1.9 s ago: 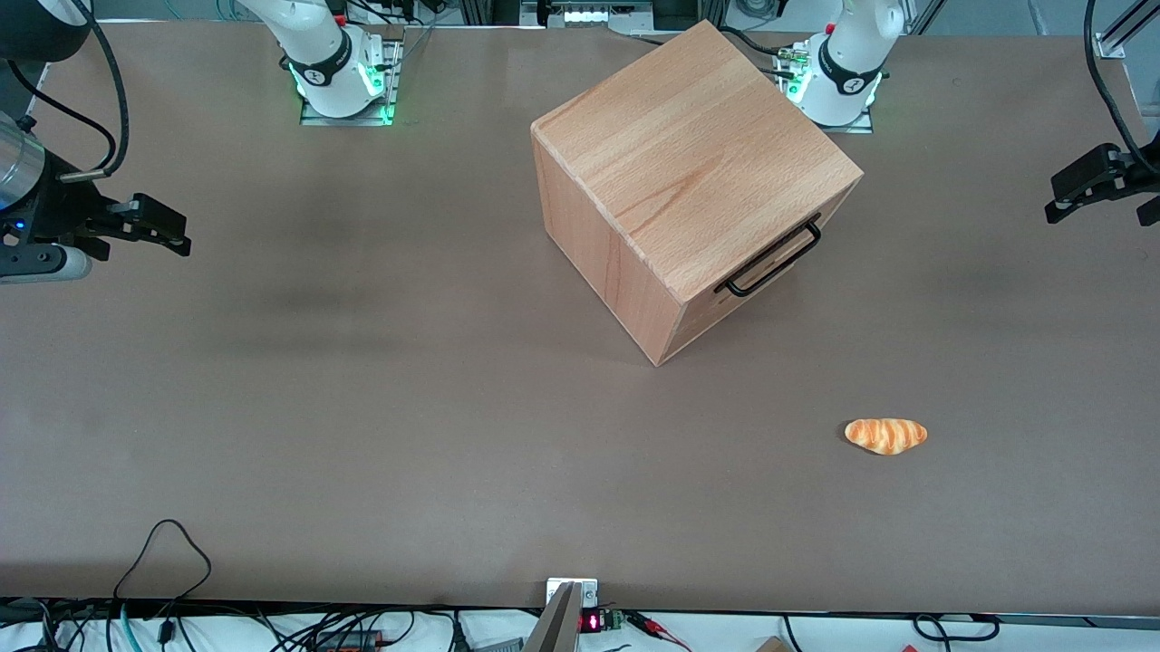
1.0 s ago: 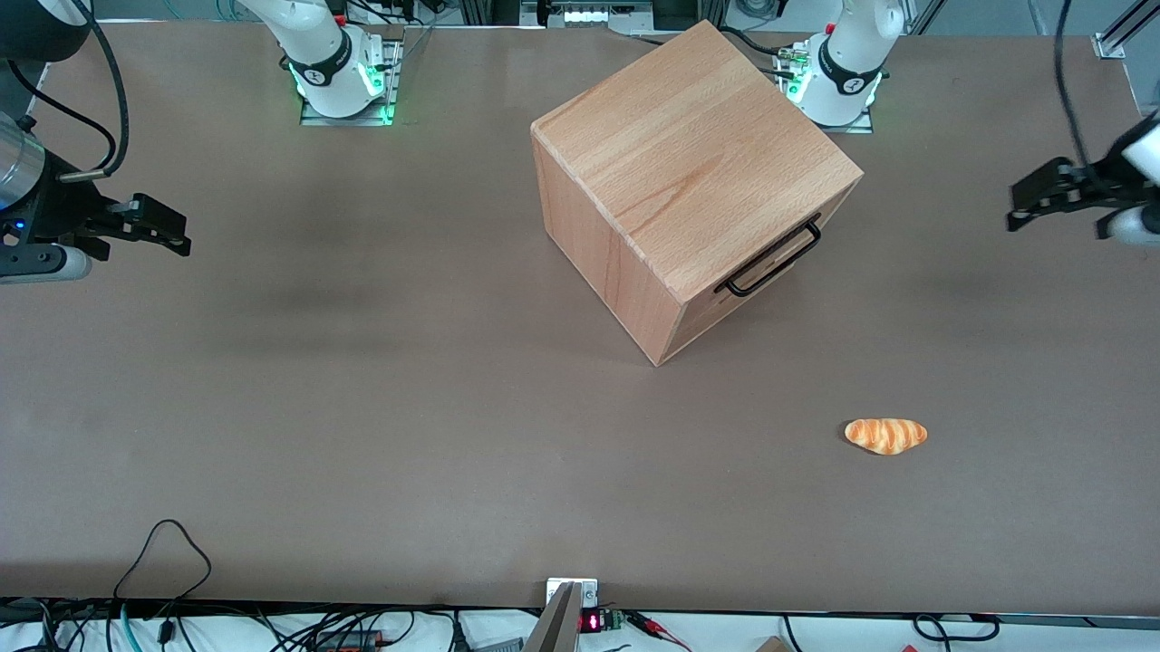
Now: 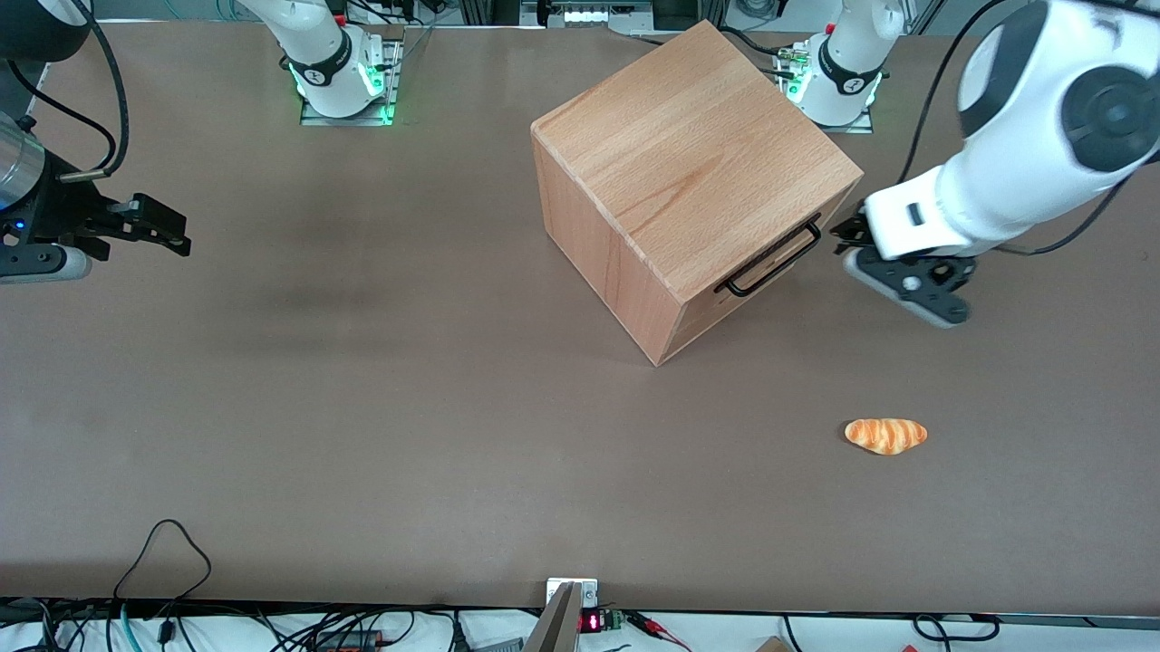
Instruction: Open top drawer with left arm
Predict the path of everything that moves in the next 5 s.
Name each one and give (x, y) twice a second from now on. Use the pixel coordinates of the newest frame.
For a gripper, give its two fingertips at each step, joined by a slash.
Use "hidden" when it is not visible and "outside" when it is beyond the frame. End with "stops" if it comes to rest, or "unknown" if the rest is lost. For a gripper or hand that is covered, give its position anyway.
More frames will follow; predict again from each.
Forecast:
wooden top drawer with black handle: (732, 223) (732, 223) (732, 223) (732, 223) (737, 229) (742, 235) (748, 242) (755, 250) (761, 257) (766, 264) (773, 271)
gripper: (844, 250)/(905, 284) (808, 262)/(853, 305) (786, 268)/(821, 315) (775, 267)/(804, 315) (774, 270)/(802, 319) (785, 279)/(814, 327) (799, 291)/(829, 337) (811, 299)/(842, 345) (817, 308)/(849, 354) (822, 316)/(856, 362) (827, 325)/(863, 371)

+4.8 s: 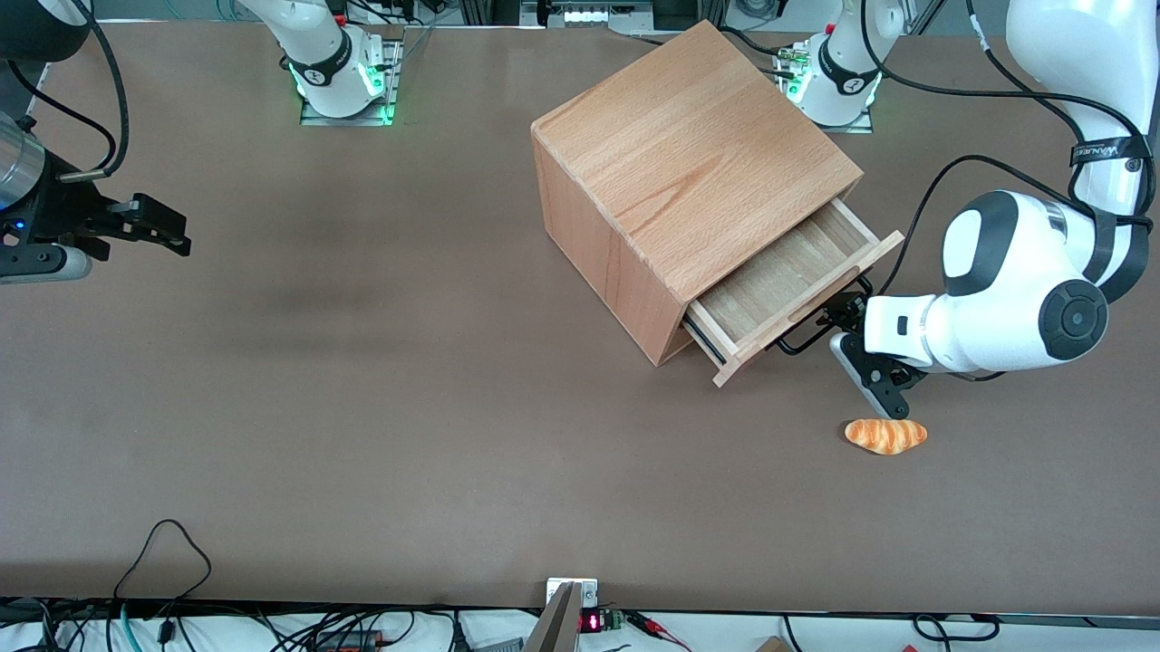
wooden top drawer with black handle: (770, 268) (778, 276) (783, 282) (789, 288) (794, 295) (799, 301) stops
gripper: (825, 322)/(859, 368) (833, 330)/(870, 375) (841, 336)/(879, 381) (848, 343)/(888, 387) (858, 348)/(899, 392) (864, 354)/(906, 397) (867, 352)/(909, 395) (879, 341)/(919, 383) (891, 336)/(932, 379) (904, 331)/(945, 374) (942, 332)/(991, 371)

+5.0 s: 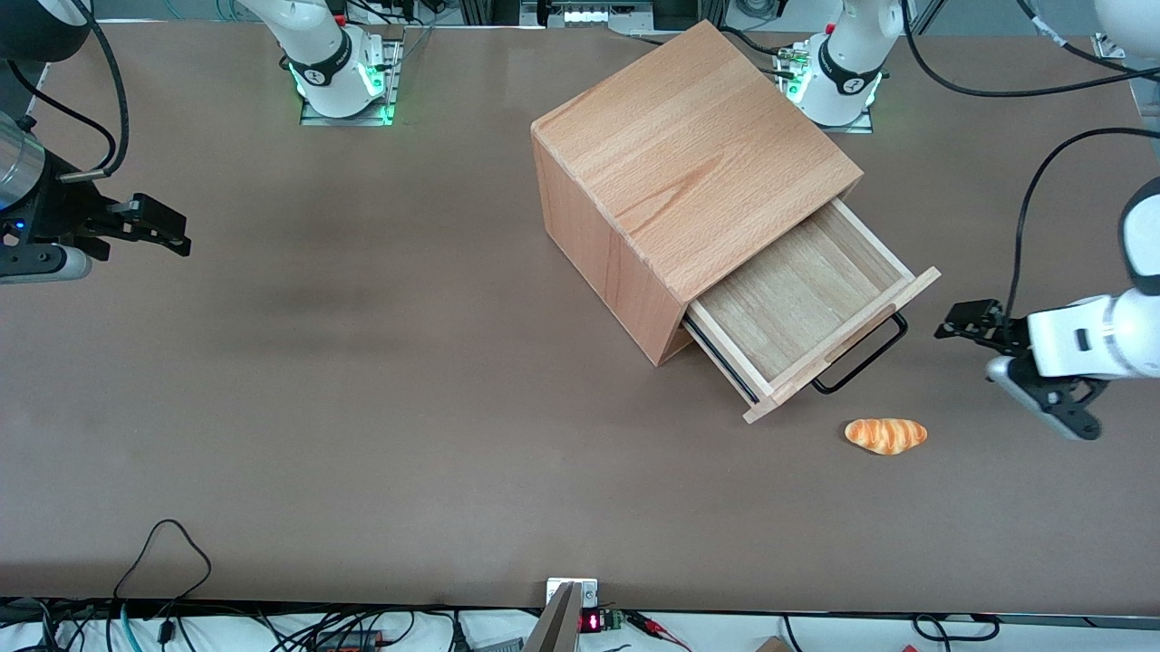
gripper: (942, 332)/(990, 372) (984, 323)/(1045, 351) (1025, 299)/(1097, 315) (1055, 265)/(1135, 275) (1049, 239)/(1129, 237) (1046, 237)/(1126, 234) (1041, 236)/(1122, 236) (1027, 243)/(1108, 247) (1011, 243)/(1092, 250) (1016, 237)/(1096, 243) (1023, 237)/(1103, 242)

